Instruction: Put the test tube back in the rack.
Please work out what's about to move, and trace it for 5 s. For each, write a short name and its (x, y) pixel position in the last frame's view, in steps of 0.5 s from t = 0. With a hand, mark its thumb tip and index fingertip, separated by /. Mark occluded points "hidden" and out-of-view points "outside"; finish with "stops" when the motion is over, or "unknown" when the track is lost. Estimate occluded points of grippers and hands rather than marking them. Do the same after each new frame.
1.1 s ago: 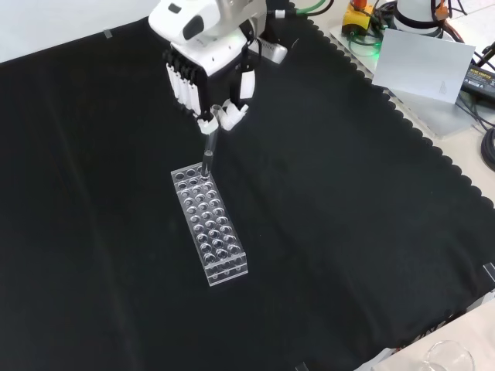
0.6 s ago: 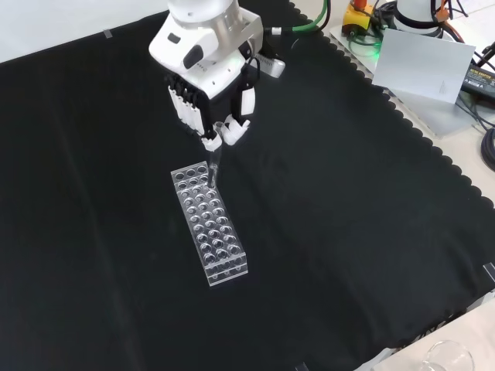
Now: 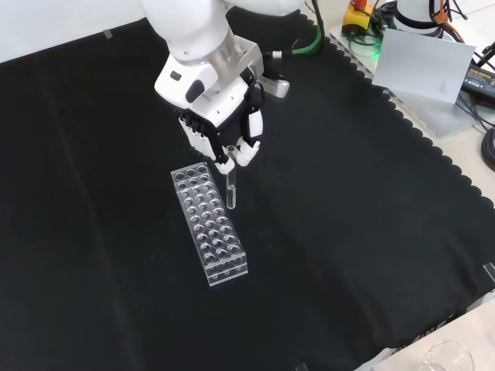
clear test tube: (231, 178) (230, 193) (226, 202) (229, 201) (228, 205) (228, 206) (228, 205) (228, 207) (229, 211) (230, 216) (229, 219)
white five-fingered robot hand: (241, 160)/(228, 169) (237, 177)/(226, 186) (234, 186)/(222, 196) (236, 186)/(224, 196) (235, 190)/(224, 199) (235, 191)/(224, 201) (235, 190)/(224, 199) (236, 193)/(226, 202) (239, 197)/(229, 206) (240, 201)/(230, 210) (238, 205)/(229, 215)

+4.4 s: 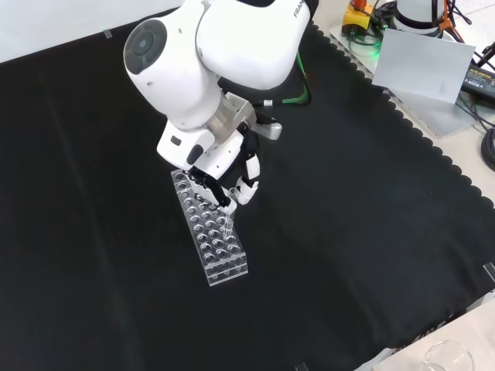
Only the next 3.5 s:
clear test tube: (230, 215) (229, 218) (228, 221) (227, 224) (227, 227) stops
white five-fingered robot hand: (241, 200)/(230, 209) (239, 204)/(229, 214) (237, 209)/(227, 218) (236, 212)/(227, 223) (237, 216)/(228, 226) (238, 214)/(220, 229) (240, 211)/(209, 232) (241, 208)/(200, 234)

